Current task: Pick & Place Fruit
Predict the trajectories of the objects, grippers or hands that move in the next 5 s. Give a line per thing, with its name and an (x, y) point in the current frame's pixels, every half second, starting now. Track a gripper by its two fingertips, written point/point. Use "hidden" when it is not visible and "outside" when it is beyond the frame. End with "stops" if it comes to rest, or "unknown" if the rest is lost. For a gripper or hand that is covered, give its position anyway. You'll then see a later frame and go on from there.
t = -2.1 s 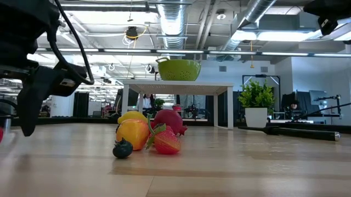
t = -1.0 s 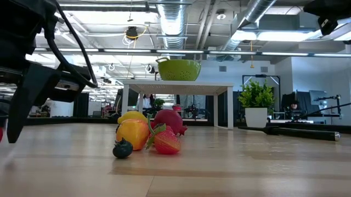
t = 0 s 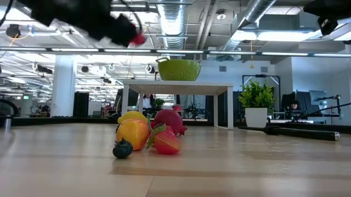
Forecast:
small red round fruit: (137, 38) (160, 26) (170, 40) hidden hidden hidden hidden hidden hidden hidden hidden
robot's left gripper: (145, 42)/(139, 39) (162, 23)/(163, 21) (174, 47)/(176, 46) (175, 39)/(178, 37) outside outside outside outside outside outside outside

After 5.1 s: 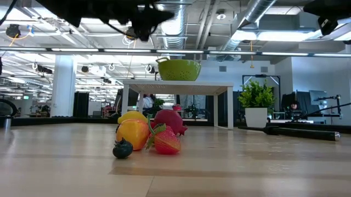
yellow lemon: (133, 121) (133, 121) (133, 121) (133, 121) (133, 121) (133, 121) (132, 121) (134, 113) (145, 73) (155, 33) hidden
robot's left gripper: (173, 14)/outside (173, 54)/(172, 35) (156, 83)/(163, 71) (137, 105)/(147, 98) (131, 125)/(140, 122) (135, 131)/(141, 132) (136, 131)/(140, 132) (136, 131)/(140, 132) (146, 103)/(150, 100) (162, 18)/(166, 9) (172, 29)/(177, 25)

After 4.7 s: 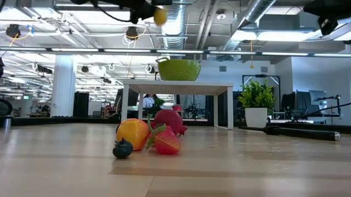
robot's left gripper: (165, 13)/(171, 5) (174, 29)/(177, 26) (141, 8)/(140, 5) outside (94, 30)/(88, 23) (99, 31)/(92, 22) (110, 60)/(85, 44) (116, 96)/(76, 91) (137, 127)/(106, 130) (140, 132)/(108, 136) (133, 133)/(117, 135)

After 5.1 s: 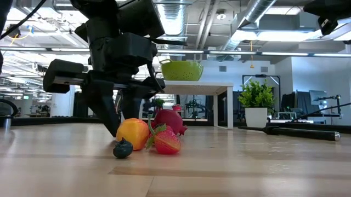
small dark fruit: (122, 131) (138, 104) (150, 83) hidden (182, 36) (178, 56) hidden hidden hidden hidden hidden
robot's left gripper: (132, 133)/(118, 135) (131, 134)/(119, 135) (170, 62)/(164, 61) outside (183, 41)/(186, 41) (178, 58)/(181, 58) (178, 61)/(181, 60) (179, 38)/(182, 37) outside outside (174, 37)/(163, 29)

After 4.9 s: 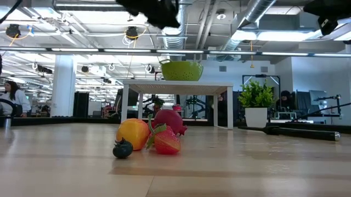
small red berry: (150, 127) (150, 127) (150, 127) (150, 127) (150, 127) (168, 63) (180, 11) (175, 33) hidden hidden hidden
robot's left gripper: (177, 26)/(167, 18) (158, 90)/(147, 87) (155, 129)/(145, 129) (156, 133)/(148, 133) (154, 133)/(148, 133) (171, 70)/(168, 69) (183, 13)/(185, 12) (175, 51)/(178, 50) (174, 66)/(176, 65) stops

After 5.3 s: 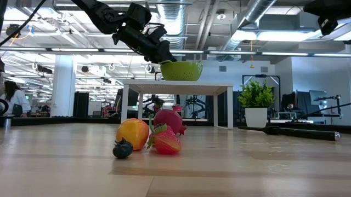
robot's left gripper: (173, 65)/(178, 64) (166, 31)/(170, 28) (162, 15)/(155, 3) (142, 41)/(121, 28) (132, 97)/(104, 88) (138, 118)/(114, 114) (142, 134)/(119, 132) (138, 135)/(117, 133) (138, 129)/(122, 127) (145, 124)/(130, 124) (143, 134)/(128, 135)

